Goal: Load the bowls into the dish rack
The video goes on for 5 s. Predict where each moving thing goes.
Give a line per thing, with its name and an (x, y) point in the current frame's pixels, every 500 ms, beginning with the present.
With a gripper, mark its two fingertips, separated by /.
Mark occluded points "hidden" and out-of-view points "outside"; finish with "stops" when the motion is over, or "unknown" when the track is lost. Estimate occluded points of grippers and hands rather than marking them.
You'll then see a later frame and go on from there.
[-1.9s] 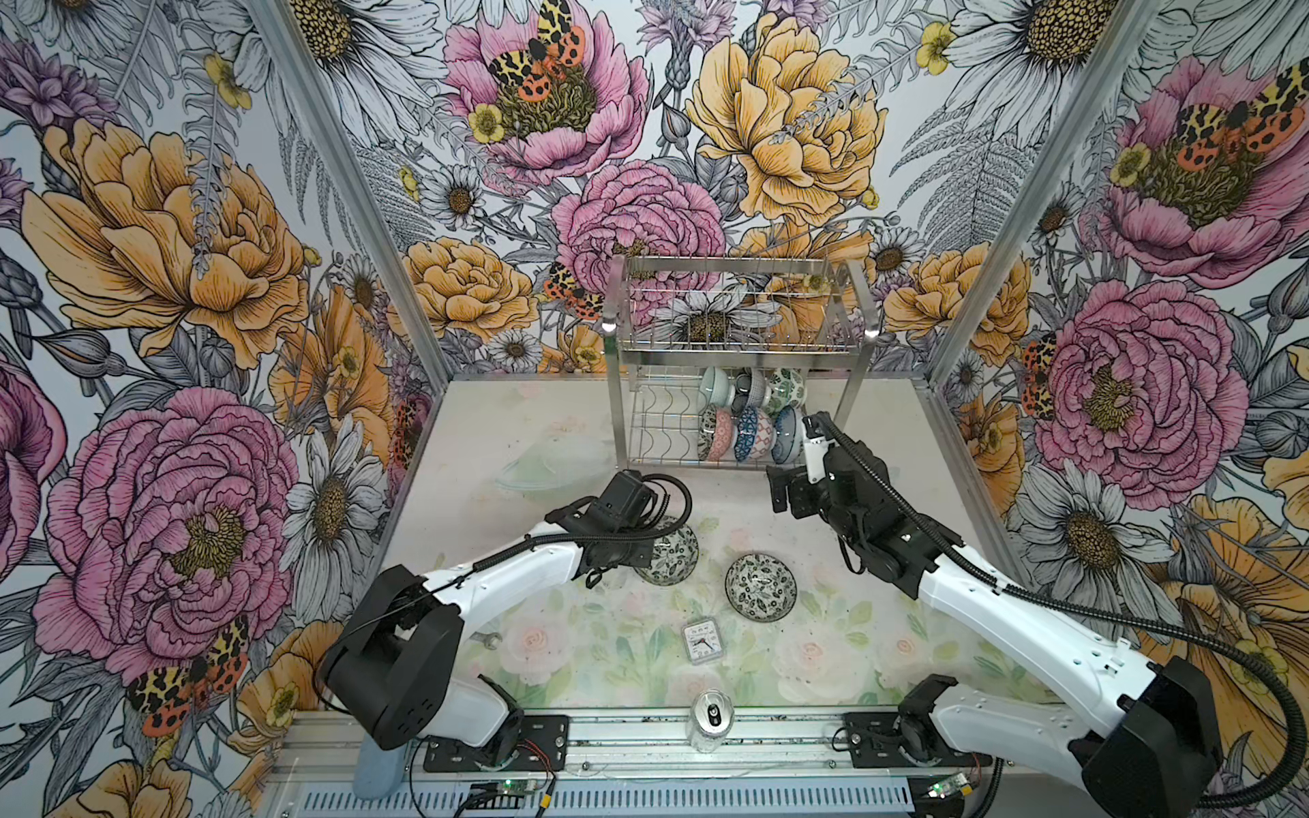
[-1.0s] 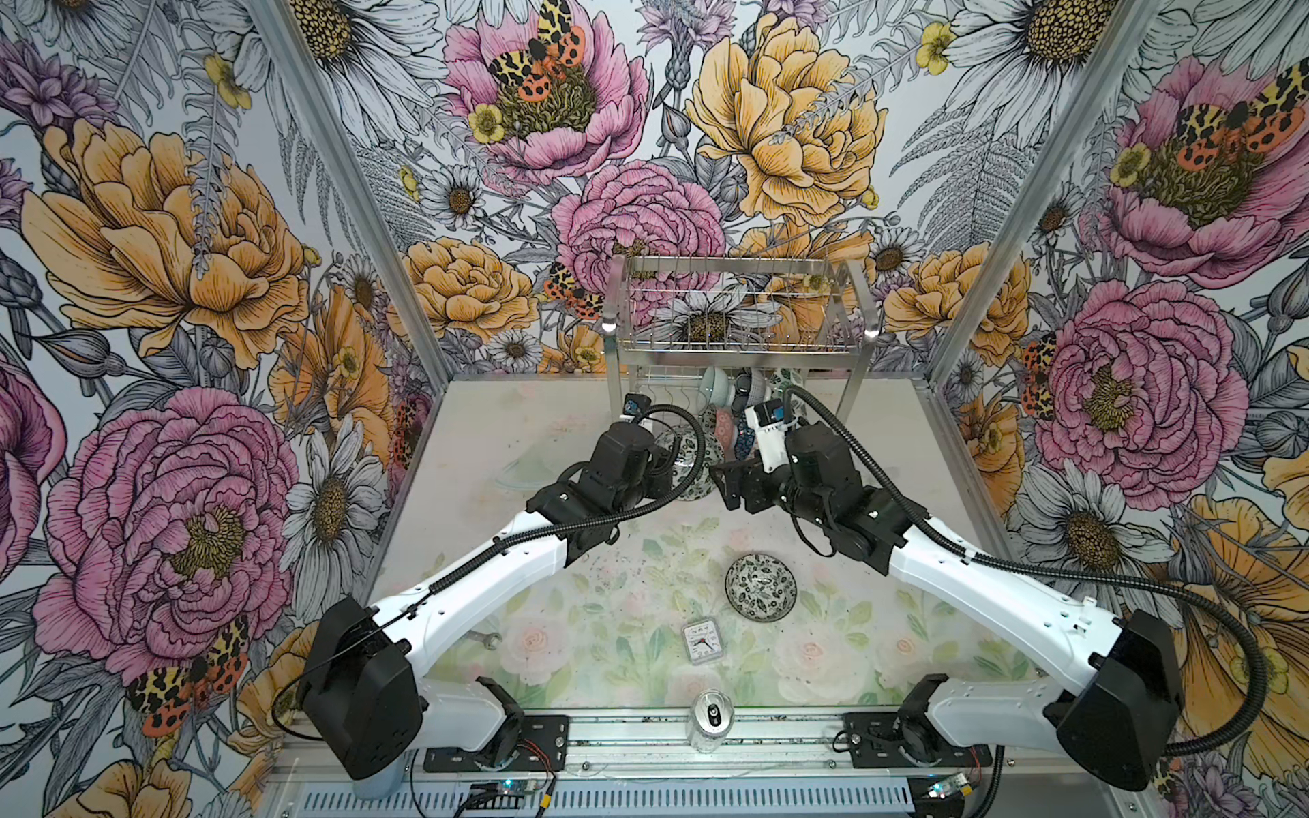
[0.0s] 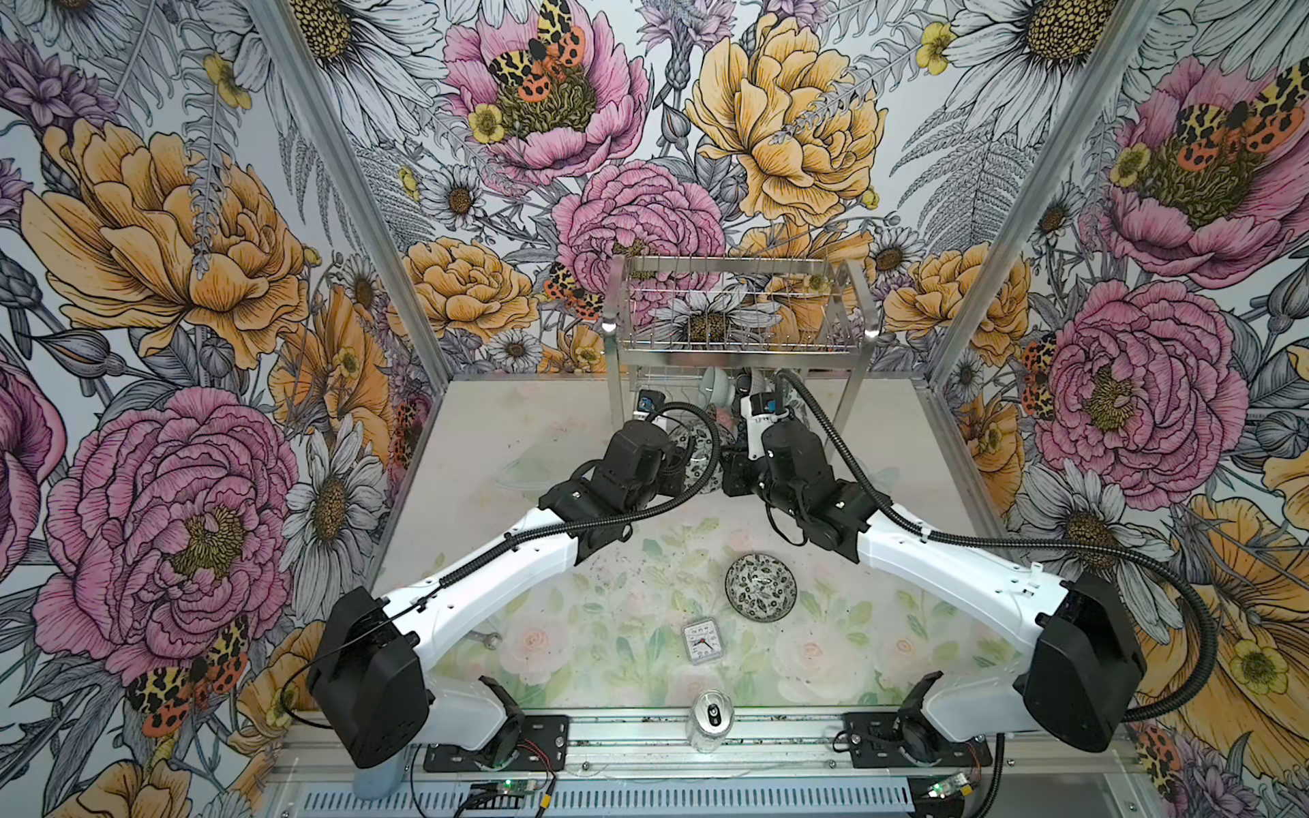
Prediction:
leaf-patterned bowl with pink outside: (691, 456) (685, 452) (678, 444) (671, 431) hidden hidden hidden hidden hidden hidden hidden
left gripper: (681, 460)/(671, 466) (643, 441)/(630, 437) (612, 431)/(597, 417) (599, 436)/(582, 416) (592, 434)/(573, 413) stops
right gripper: (718, 458)/(722, 470) (706, 454)/(712, 463) (691, 445)/(700, 451) (678, 422)/(689, 426) (684, 393)/(694, 397) (687, 383)/(697, 387) stops

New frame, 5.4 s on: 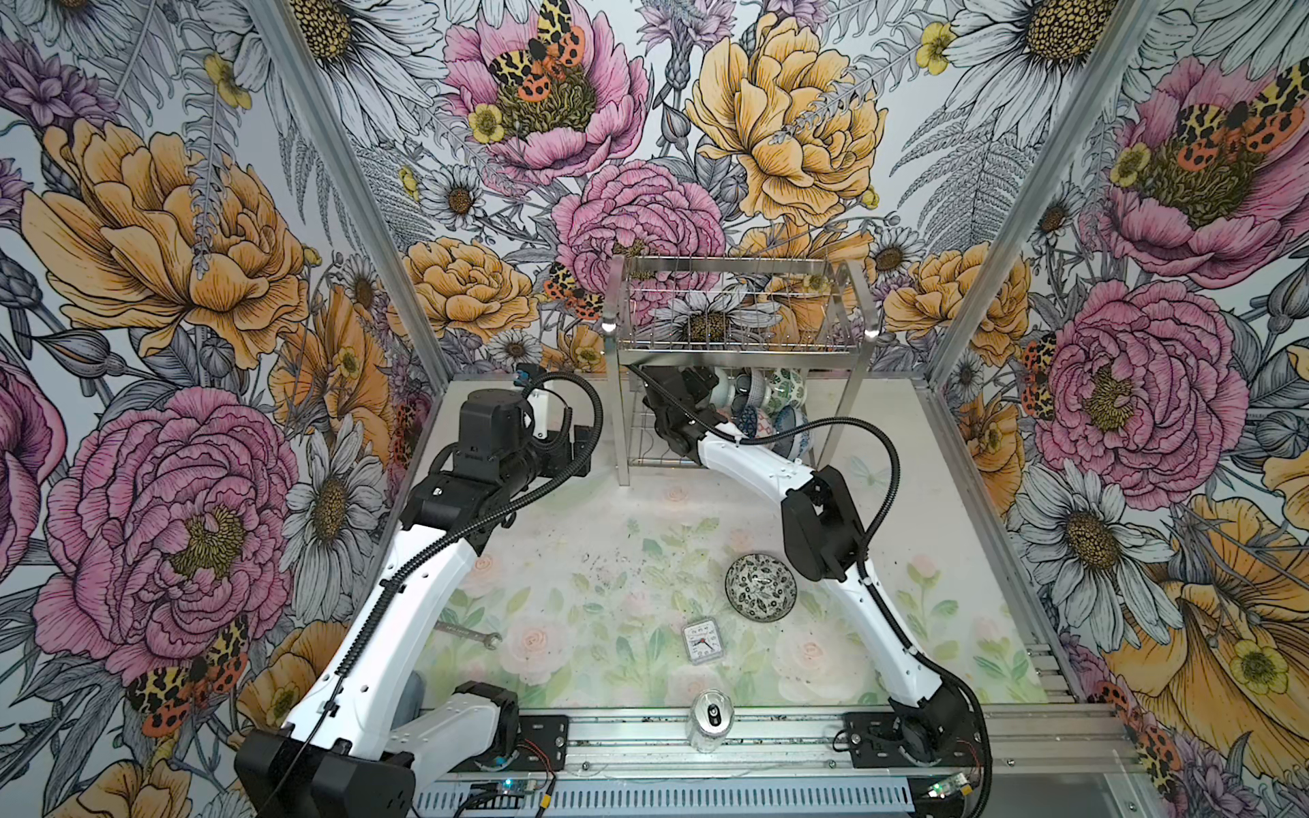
leaf-patterned bowl with pink outside: (761, 587) (761, 587) (761, 587) (761, 587) (761, 587) (761, 587) (761, 587) (760, 586) (737, 545) (704, 485) (685, 456)
left gripper: (589, 434)/(569, 413) (590, 434)/(569, 413) (604, 440)/(585, 420) (646, 473)/(631, 470) (701, 531)/(689, 558) (736, 564)/(723, 583) (743, 574)/(730, 587) (741, 578)/(730, 586) (718, 541)/(708, 547) (687, 485)/(676, 491) (673, 458)/(663, 464)
right gripper: (689, 374)/(712, 378) (697, 388)/(719, 396) (705, 412)/(722, 426) (733, 436)/(743, 466) (774, 459)/(780, 498) (780, 466)/(786, 505) (787, 470)/(792, 508) (791, 468)/(796, 508) (785, 463)/(796, 505) (767, 458)/(783, 500) (714, 456)/(732, 493)

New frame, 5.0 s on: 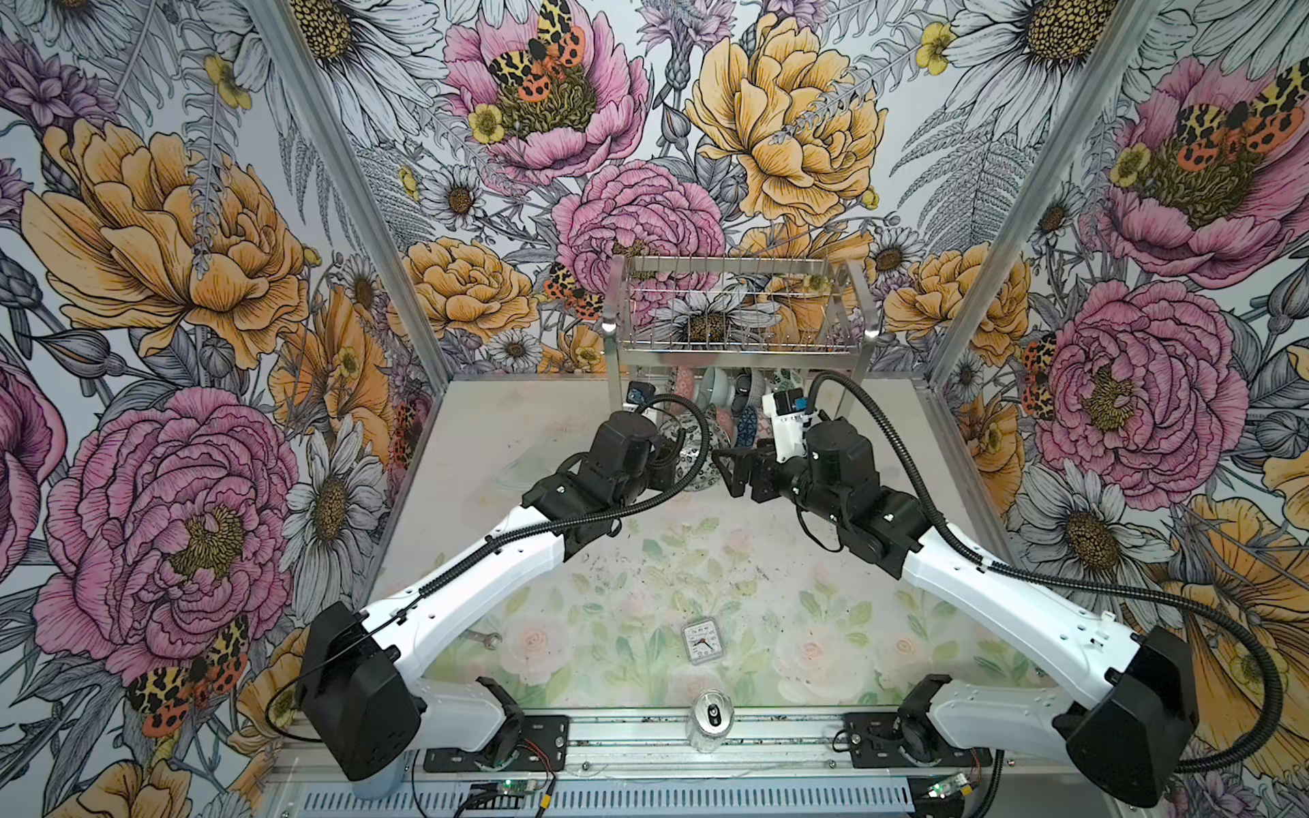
left gripper: (673, 458)/(663, 464) (675, 450)/(663, 458) (674, 443)/(661, 449) (637, 439)/(626, 420) (604, 445)/(591, 423) stops
right gripper: (714, 456)/(732, 493) (709, 455)/(719, 477) (716, 448)/(722, 461) (713, 440)/(719, 449) (692, 437)/(701, 443) (684, 430)/(694, 434) (685, 424)/(695, 428) (686, 422)/(697, 426) stops

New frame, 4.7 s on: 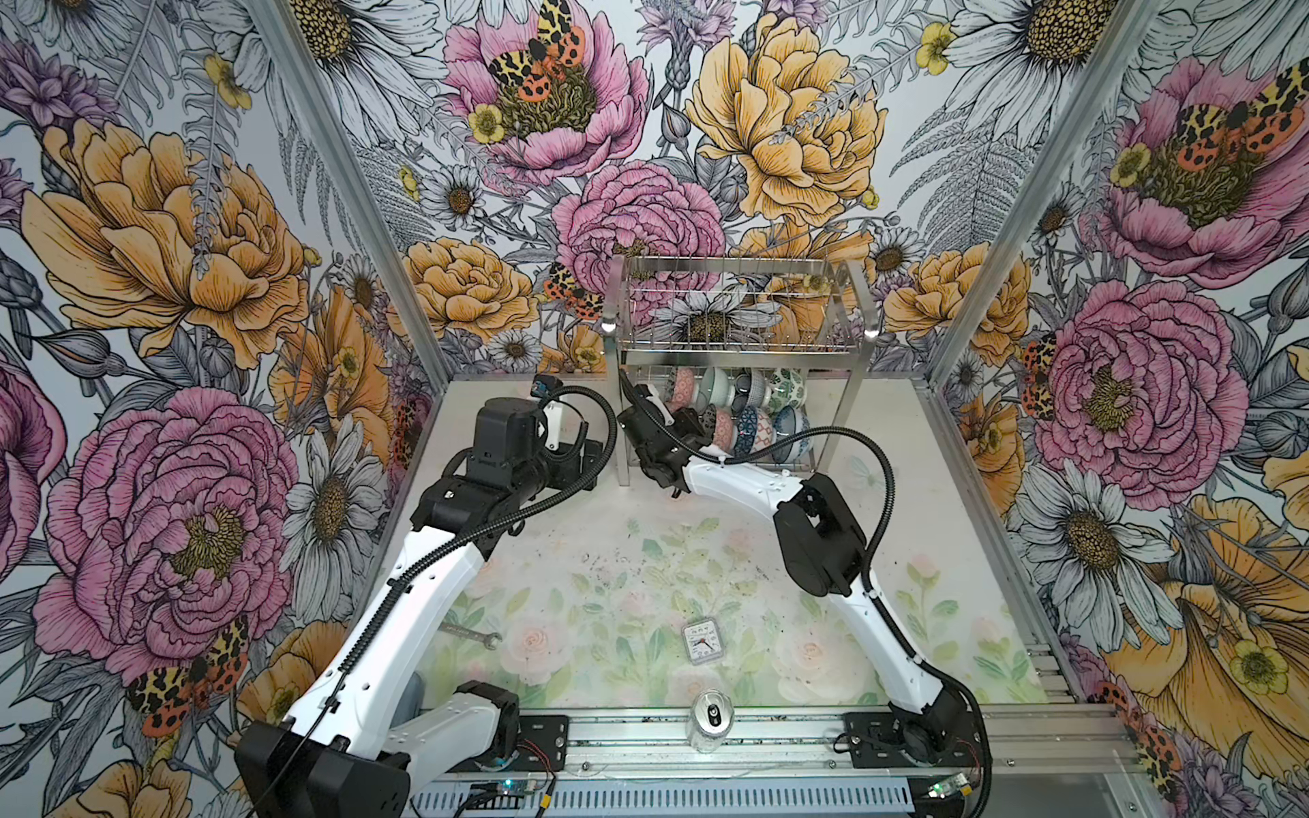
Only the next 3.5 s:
left gripper: (599, 448)/(583, 423) (599, 448)/(583, 423) (598, 448)/(582, 424) (591, 451)/(580, 429) (573, 454)/(569, 431) (577, 474)/(560, 464) (554, 478)/(535, 468) (552, 481)/(538, 465)
right gripper: (677, 417)/(695, 421) (683, 414)/(703, 417) (695, 417)/(716, 423) (733, 445)/(745, 471) (826, 468)/(828, 513) (845, 479)/(844, 513) (858, 479)/(854, 510) (859, 477)/(854, 509)

